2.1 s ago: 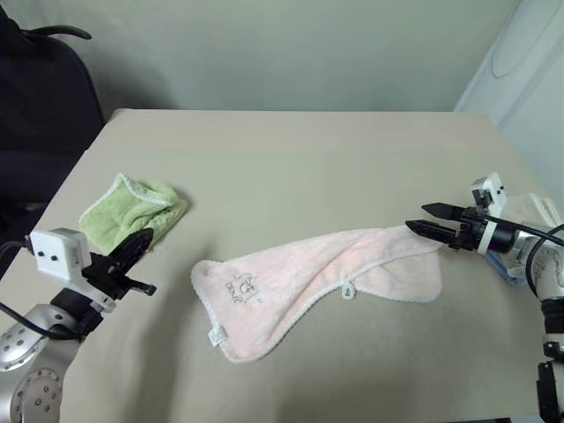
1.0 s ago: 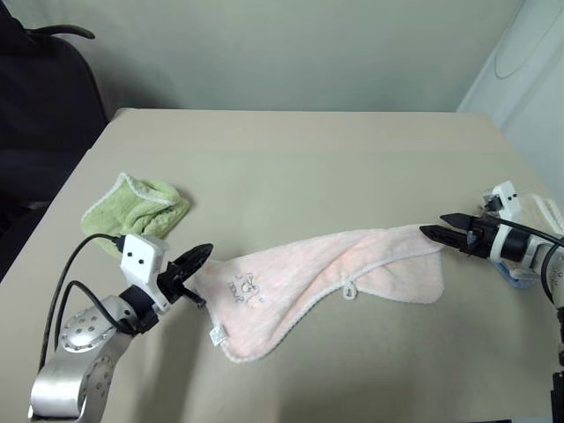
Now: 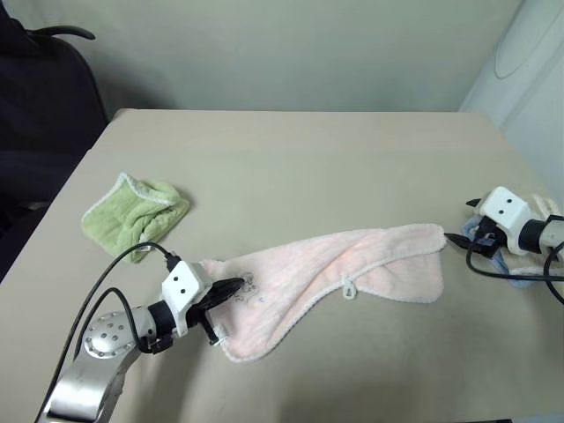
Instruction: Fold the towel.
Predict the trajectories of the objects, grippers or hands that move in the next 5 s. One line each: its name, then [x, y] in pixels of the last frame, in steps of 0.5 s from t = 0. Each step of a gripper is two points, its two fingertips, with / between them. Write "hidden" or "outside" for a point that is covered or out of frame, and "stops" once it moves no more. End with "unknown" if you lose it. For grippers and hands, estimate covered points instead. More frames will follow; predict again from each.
pink towel: [308, 277] [308, 277] [308, 277] [308, 277] [308, 277] [310, 277] [311, 277] [308, 275] [306, 274] [309, 267] [314, 230]
left gripper: [242, 278]/[245, 281] [246, 290]/[248, 293] [256, 315]/[257, 318] [253, 338]/[253, 352] [255, 339]/[251, 366] [258, 340]/[252, 379] [260, 344]/[257, 365] [256, 336]/[255, 343] [253, 332]/[252, 339] [243, 307]/[242, 312] [203, 188]/[206, 192]
right gripper: [444, 234]/[465, 204] [444, 243]/[451, 205] [451, 256]/[455, 218] [454, 259]/[458, 220] [456, 262]/[461, 223] [456, 263]/[461, 224] [461, 261]/[465, 222] [457, 254]/[459, 217] [433, 241]/[433, 217] [436, 225]/[434, 219] [446, 190]/[447, 185]

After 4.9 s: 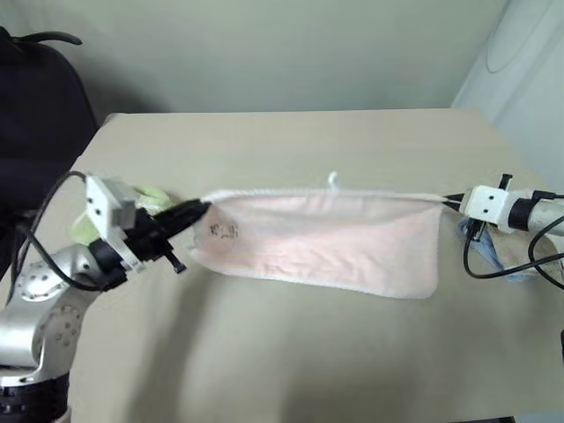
pink towel: [323, 241] [278, 188] [265, 170] [266, 171] [265, 173] [264, 173] [267, 172] [264, 172] [261, 173] [259, 194] [291, 265]
left gripper: [208, 201]/[211, 204] [183, 138]/[186, 142] [179, 140]/[183, 144] [198, 148]/[201, 152] [199, 152]/[202, 155] [198, 155]/[201, 158] [199, 151]/[201, 154] [195, 145]/[198, 149] [195, 146]/[198, 149] [175, 148]/[177, 152] [186, 199]/[189, 203]
right gripper: [442, 203]/[443, 197] [459, 141]/[461, 136] [450, 135]/[455, 129] [361, 164]/[376, 151] [330, 181]/[347, 160] [333, 185]/[340, 166] [344, 185]/[351, 168] [342, 183]/[351, 169] [346, 185]/[348, 173] [374, 189]/[378, 185] [402, 256]/[407, 247]

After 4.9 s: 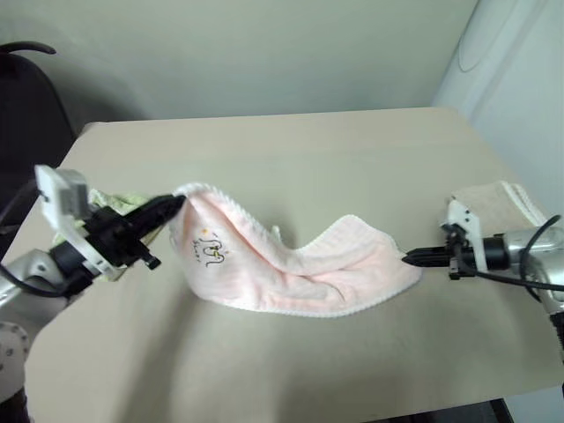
pink towel: [289, 263] [300, 273] [300, 271] [300, 271] [299, 255] [295, 183] [295, 155] [309, 238] [308, 249] [304, 242] [302, 240]
left gripper: [182, 195]/[185, 199] [201, 215]/[204, 219] [206, 204]/[209, 208] [204, 206]/[207, 210] [196, 191]/[199, 195] [161, 139]/[164, 144] [166, 161]/[169, 165] [182, 267]/[185, 271] [189, 270]/[191, 273] [193, 247]/[196, 251] [185, 240]/[193, 244]
right gripper: [402, 259]/[406, 254] [402, 244]/[410, 222] [339, 224]/[351, 206] [349, 226]/[358, 209] [366, 203]/[369, 199] [414, 139]/[419, 134] [438, 129]/[443, 124] [432, 213]/[438, 206] [419, 220]/[425, 214] [405, 208]/[410, 203] [403, 205]/[411, 199]

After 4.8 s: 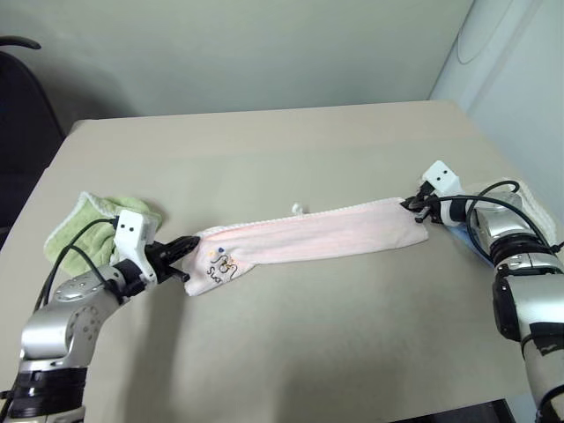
pink towel: [302, 240] [301, 240] [303, 239] [304, 238] [297, 242] [288, 248] [282, 252] [282, 252] [278, 253] [282, 254] [310, 250]
left gripper: [196, 236]/[199, 240] [168, 247]/[183, 251] [168, 267]/[188, 274] [188, 278]/[197, 284] [183, 282]/[186, 286] [171, 294]/[173, 297] [158, 301]/[167, 309] [140, 275]/[158, 288] [144, 254]/[162, 265] [155, 246]/[174, 255] [164, 245]/[183, 254]
right gripper: [400, 204]/[405, 200] [408, 207]/[422, 197] [411, 213]/[429, 199] [408, 218]/[425, 205] [409, 223]/[425, 210] [409, 228]/[419, 219] [407, 228]/[409, 226] [405, 232]/[411, 235] [390, 228]/[396, 231] [386, 218]/[390, 218] [416, 201]/[419, 199]

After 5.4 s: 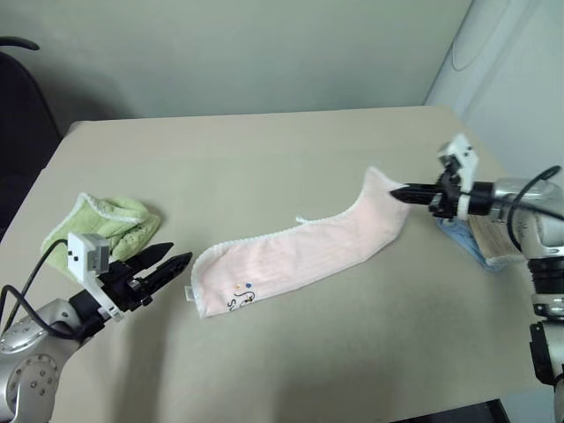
pink towel: [304, 250] [295, 254] [292, 257] [289, 259] [291, 259] [292, 259] [293, 258] [285, 256] [266, 242] [285, 245] [298, 248]
left gripper: [174, 243]/[192, 253] [176, 246]/[195, 253] [178, 250]/[196, 255] [180, 254]/[198, 256] [175, 294]/[199, 292] [211, 302]/[231, 299] [225, 283]/[229, 282] [215, 271]/[219, 271] [212, 215]/[216, 219] [284, 236]/[287, 239] [340, 268]/[344, 271]
right gripper: [389, 193]/[395, 189] [360, 209]/[364, 206] [346, 218]/[350, 216] [333, 228]/[337, 226] [333, 227]/[337, 225] [329, 212]/[333, 210] [336, 198]/[340, 195] [341, 195]/[344, 192] [352, 185]/[354, 182] [364, 180]/[367, 178] [377, 176]/[381, 174]

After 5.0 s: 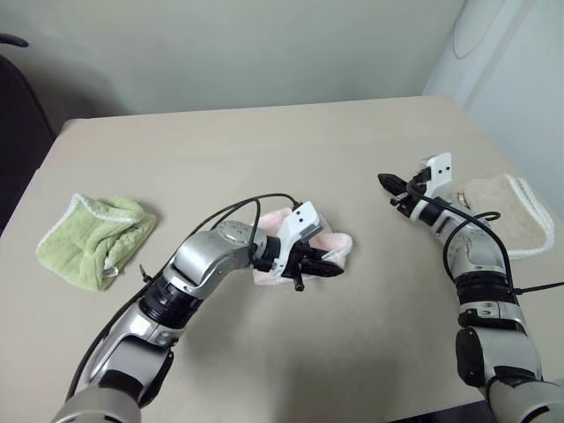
pink towel: [298, 248] [300, 248] [300, 247] [302, 248] [304, 250] [308, 249] [315, 246] [328, 245] [249, 199] [150, 143] [70, 97]
left gripper: [340, 268]/[344, 271] [294, 205]/[313, 223] [240, 205]/[254, 213] [266, 229]/[270, 232] [274, 250]/[277, 252] [258, 248]/[262, 250] [295, 252]/[300, 252] [308, 250]/[311, 252] [225, 201]/[230, 202] [124, 136]/[131, 137] [43, 85]/[51, 85]
right gripper: [377, 176]/[381, 174] [366, 178]/[369, 175] [341, 193]/[344, 190] [314, 229]/[318, 226] [314, 237]/[317, 235] [338, 198]/[341, 196] [335, 193]/[339, 191] [337, 189]/[340, 187] [341, 178]/[345, 176] [348, 166]/[351, 164] [353, 157]/[357, 154]

